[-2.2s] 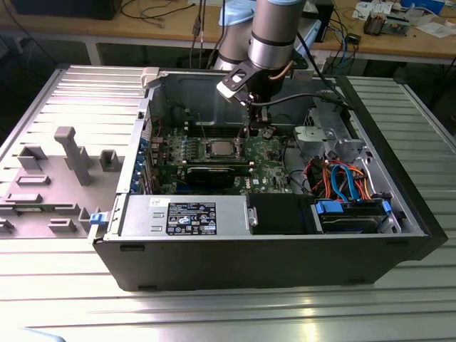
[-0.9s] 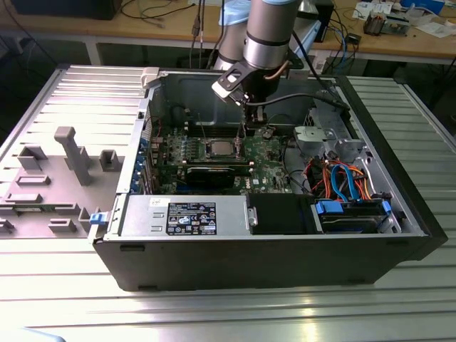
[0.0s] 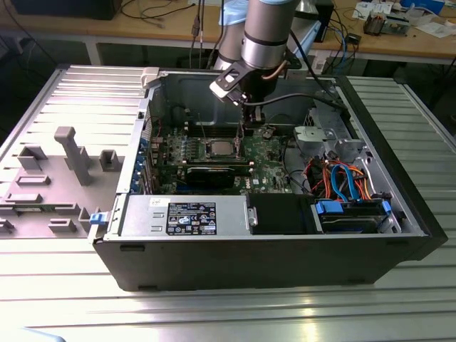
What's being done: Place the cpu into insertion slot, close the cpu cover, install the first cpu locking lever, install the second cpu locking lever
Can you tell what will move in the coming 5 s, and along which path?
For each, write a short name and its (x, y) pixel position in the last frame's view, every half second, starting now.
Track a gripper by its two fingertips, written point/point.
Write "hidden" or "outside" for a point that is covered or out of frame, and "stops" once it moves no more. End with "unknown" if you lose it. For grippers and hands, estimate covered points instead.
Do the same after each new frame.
metal CPU cover: (238, 144) (237, 143) (225, 147) stops
gripper: (247, 135)/(247, 134) (246, 135)/(246, 134) (245, 135)/(245, 134) (245, 135)/(245, 134) (243, 135)/(243, 134) (236, 135)/(236, 135) (228, 138)/(228, 138) (220, 140)/(220, 140) (213, 142)/(213, 142) stops

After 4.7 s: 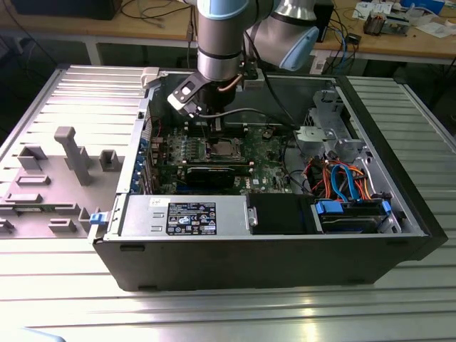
gripper: (213, 142)/(213, 142) (212, 144)/(212, 144) (212, 146)/(212, 146) (212, 146)/(212, 146) (212, 146)/(212, 146) (211, 144)/(211, 144) (221, 145)/(221, 144) (224, 144)/(224, 143) stops

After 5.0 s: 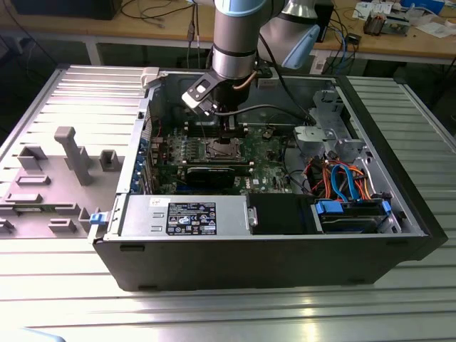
gripper: (224, 143)/(224, 143) (224, 142)/(224, 142) (225, 136)/(225, 136) (225, 132)/(225, 131) stops

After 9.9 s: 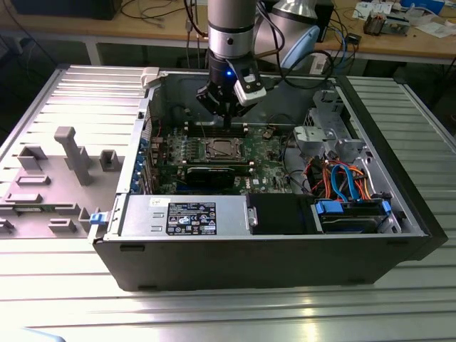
gripper: (227, 128)/(227, 128) (223, 128)/(222, 128) (219, 128)/(219, 128) (216, 128)/(216, 128) (216, 128)/(216, 128) (214, 128)/(214, 128) (212, 128)/(212, 128) (210, 128)/(210, 128) (203, 128)/(202, 128) (198, 128)/(197, 128) (197, 128)/(197, 128)

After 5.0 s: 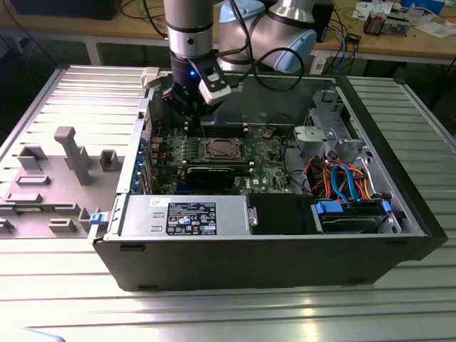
thin metal CPU locking lever: (202, 127) (202, 127) (202, 127) (202, 127) (202, 127) (205, 128) (208, 129) (212, 130) (216, 131) stops
gripper: (197, 128)/(197, 128) (194, 128)/(194, 128) (194, 126)/(194, 126) (194, 126)/(193, 126) (194, 124)/(193, 124) (194, 123)/(193, 123) (196, 122)/(196, 122) (201, 122)/(200, 122) (204, 122)/(204, 122) stops

